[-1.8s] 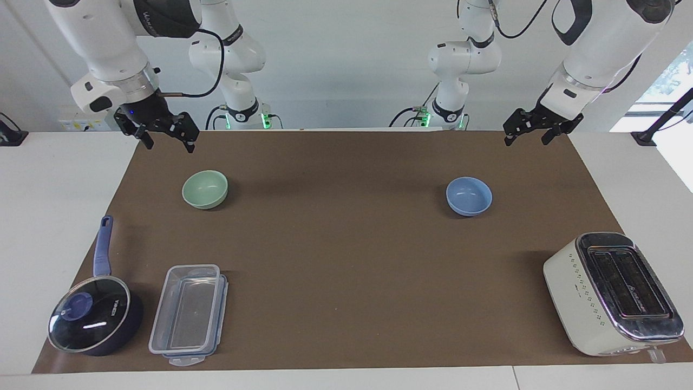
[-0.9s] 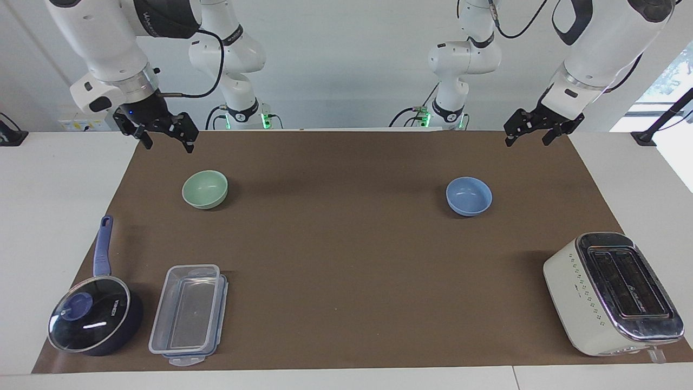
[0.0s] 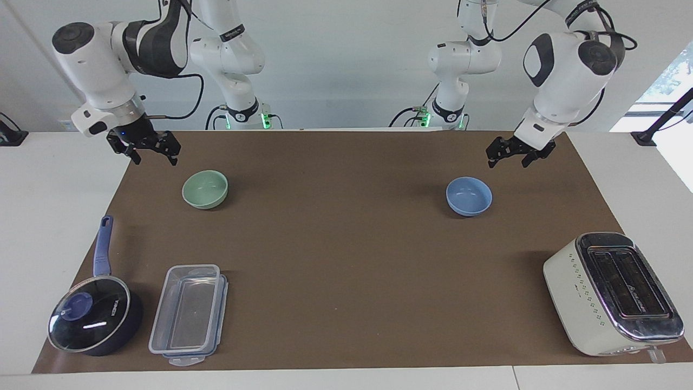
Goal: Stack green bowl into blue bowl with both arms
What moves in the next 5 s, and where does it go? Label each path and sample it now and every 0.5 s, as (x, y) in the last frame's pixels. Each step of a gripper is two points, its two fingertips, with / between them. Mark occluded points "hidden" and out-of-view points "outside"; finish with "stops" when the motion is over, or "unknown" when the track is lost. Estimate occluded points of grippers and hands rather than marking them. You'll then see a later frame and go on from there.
green bowl: (205, 190) (205, 190) (205, 190) (205, 190) (205, 190) (203, 191) (220, 186) (259, 177) (299, 175) (327, 179) (336, 183)
blue bowl: (469, 196) (469, 196) (469, 196) (466, 193) (457, 191) (374, 186) (344, 188) stops
robot's left gripper: (493, 165)/(524, 164) (477, 185)/(505, 186) (472, 187)/(497, 189) (480, 191)/(484, 191) (481, 191)/(482, 192) (388, 183)/(390, 183) (360, 184)/(361, 184) (354, 186)/(363, 185) (403, 183)/(430, 178) (498, 168)/(529, 164) (509, 134)/(544, 133)
robot's right gripper: (140, 162)/(174, 163) (161, 176)/(190, 178) (165, 187)/(192, 189) (172, 187)/(198, 187) (180, 190)/(193, 189) (185, 191)/(186, 191) (198, 186)/(199, 186) (237, 174)/(239, 175) (272, 174)/(273, 174) (308, 182)/(310, 182) (313, 187)/(314, 187)

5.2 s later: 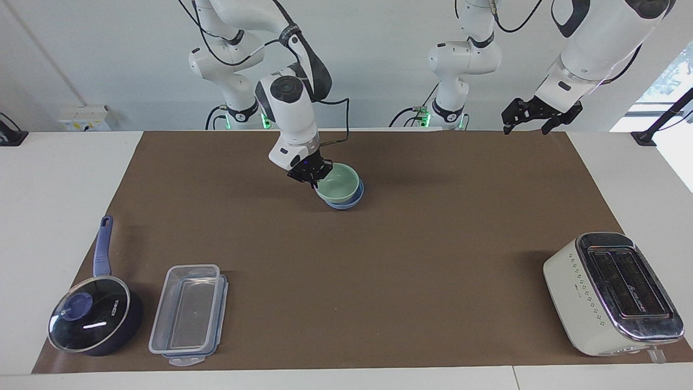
robot's left gripper: (509, 131)/(544, 131) (511, 141)/(546, 139) (511, 158)/(546, 156) (518, 165)/(554, 163) (513, 143)/(549, 141) (511, 138)/(545, 136) stops
robot's right gripper: (314, 187)/(315, 187) (317, 186)/(319, 186) (321, 185)/(322, 185) (321, 185)/(322, 185) (314, 186)/(330, 183) (278, 180)/(309, 177) (233, 179)/(265, 179) (195, 176)/(228, 180) (169, 163)/(205, 166) (155, 152)/(193, 157) (157, 149)/(195, 155)

